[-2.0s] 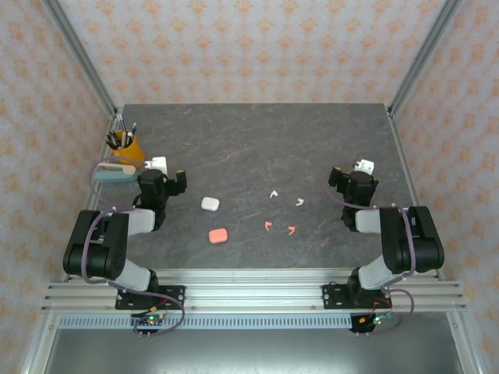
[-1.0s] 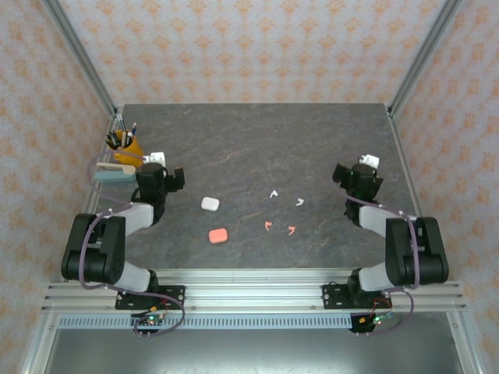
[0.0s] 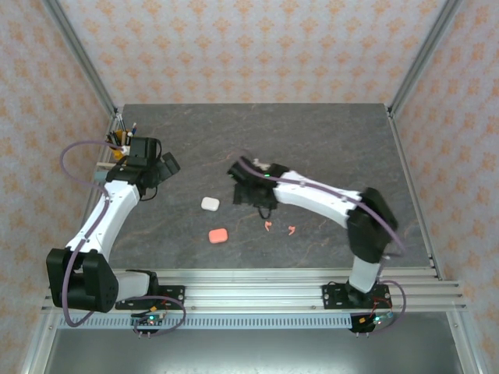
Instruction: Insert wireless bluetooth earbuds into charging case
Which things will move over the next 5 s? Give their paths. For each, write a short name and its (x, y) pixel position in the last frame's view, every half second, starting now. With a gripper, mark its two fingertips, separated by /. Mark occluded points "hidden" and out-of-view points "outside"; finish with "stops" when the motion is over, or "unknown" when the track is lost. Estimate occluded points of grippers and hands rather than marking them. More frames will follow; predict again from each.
pink charging case: (218, 235) (218, 235) (218, 235) (218, 235) (218, 235) (223, 231) (229, 226) (244, 205) (246, 193) stops
left gripper: (172, 157)/(143, 149) (163, 157)/(136, 147) (155, 156)/(129, 145) (153, 156)/(127, 145) (153, 156)/(127, 145) (158, 161)/(135, 169) (165, 167)/(145, 199) (186, 185)/(170, 215) (218, 193)/(205, 216) (240, 193)/(230, 210) (243, 190)/(243, 203)
right gripper: (237, 201)/(270, 204) (220, 217)/(254, 217) (204, 233)/(239, 230) (202, 238)/(235, 235) (206, 238)/(230, 235) (213, 233)/(234, 231) (219, 227)/(240, 226) (234, 203)/(254, 207) (237, 189)/(256, 198) stops

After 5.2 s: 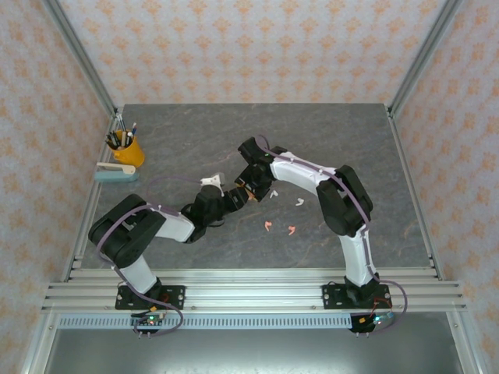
pink charging case: (248, 193) (248, 192) (247, 189) (246, 186) (244, 185) (241, 184) (238, 184) (238, 181) (241, 177) (243, 174) (244, 173)
left gripper: (244, 189)/(248, 200) (244, 189)/(249, 197) (244, 187)/(248, 194) (245, 185)/(248, 191) (244, 184)/(246, 188) (241, 184)/(242, 188) (238, 183)/(238, 187) (239, 181)/(238, 185) (241, 177)/(241, 181) (243, 174)/(243, 178) (245, 173)/(244, 177)
right gripper: (239, 185)/(257, 199) (238, 184)/(255, 199) (245, 170)/(261, 188) (252, 156)/(268, 177) (253, 152)/(267, 173) (248, 162)/(258, 178) (242, 173)/(248, 183) (243, 177)/(247, 184) (249, 178)/(252, 182) (251, 176)/(253, 180) (249, 172)/(252, 177)

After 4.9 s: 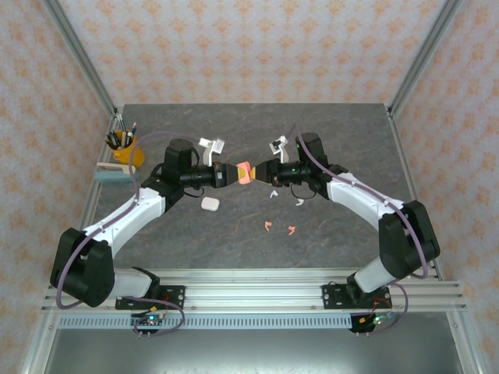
pink charging case: (244, 173) (244, 172) (243, 171) (248, 170) (261, 169) (269, 172) (264, 173) stops
left gripper: (245, 173)/(244, 177) (245, 172)/(244, 176) (245, 171)/(244, 175) (249, 171)/(246, 176) (246, 158)/(243, 164) (254, 166)/(251, 170) (263, 174)/(259, 177) stops
right gripper: (249, 172)/(252, 177) (249, 171)/(252, 176) (249, 171)/(252, 175) (253, 172)/(253, 175) (264, 168)/(265, 172) (273, 170)/(274, 174) (267, 171)/(269, 175) stops

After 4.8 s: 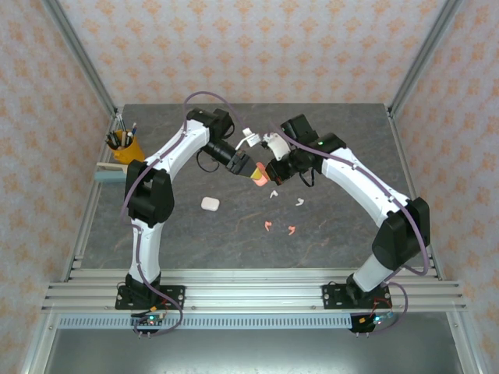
pink charging case: (260, 175) (260, 175) (260, 178) (252, 175) (244, 172) (235, 171) (229, 168) (227, 165) stops
left gripper: (261, 176)/(259, 179) (260, 178)/(258, 180) (258, 181)/(257, 183) (253, 179)/(247, 177) (247, 177)/(238, 170) (241, 177)/(230, 170) (235, 176)/(222, 169) (234, 173)/(219, 167) stops
right gripper: (264, 172)/(266, 176) (264, 172)/(267, 177) (268, 161)/(271, 169) (279, 168)/(285, 176) (289, 175)/(298, 183) (285, 189)/(297, 196) (274, 203)/(288, 209) (262, 213)/(277, 217) (258, 218)/(273, 221) (258, 221)/(273, 223) (259, 222)/(274, 224)

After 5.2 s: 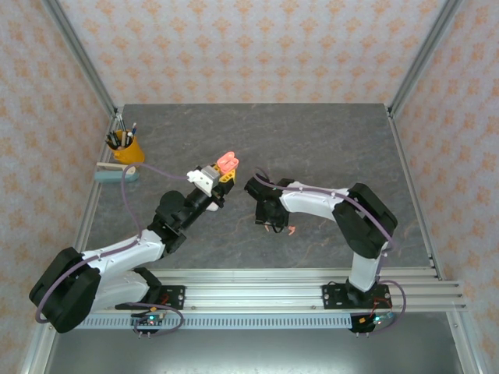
pink charging case: (227, 164) (227, 164) (227, 164) (227, 164) (228, 164) (228, 163) (228, 163) (227, 162) (227, 162) (230, 158) (238, 151)
left gripper: (234, 171)/(219, 165) (234, 171)/(219, 165) (234, 171)/(219, 165) (234, 171)/(220, 166) (235, 171)/(220, 165) (235, 171)/(220, 164) (235, 171)/(220, 164) (234, 170)/(219, 164) (234, 169)/(219, 164) (237, 166)/(223, 160) (245, 159)/(231, 154)
right gripper: (260, 223)/(274, 224) (261, 224)/(273, 226) (261, 226)/(272, 227) (263, 226)/(271, 227) (264, 225)/(271, 226) (265, 224)/(271, 225) (266, 224)/(272, 225) (269, 220)/(274, 221) (275, 196)/(280, 198) (272, 161)/(275, 164) (259, 136)/(261, 139)

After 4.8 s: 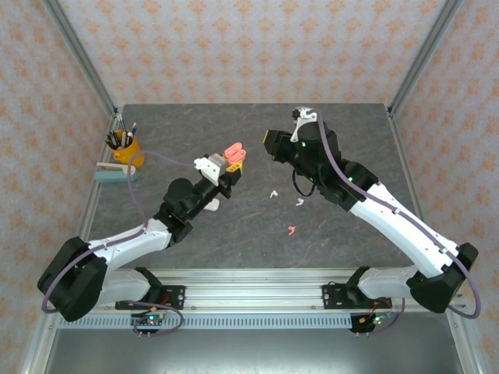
pink charging case: (235, 154) (242, 147) (242, 143) (243, 140) (244, 139) (244, 139) (245, 139) stops
left gripper: (242, 162)/(228, 157) (249, 154)/(235, 150) (249, 151)/(235, 146) (249, 149)/(236, 143) (250, 147)/(237, 142) (251, 148)/(237, 142) (251, 148)/(238, 142) stops
right gripper: (264, 139)/(267, 142) (250, 132)/(252, 136) (244, 131)/(245, 135) (239, 136)/(240, 140) (238, 137)/(239, 140) (238, 137)/(240, 141) (239, 138)/(241, 142) (240, 139)/(241, 143) stops

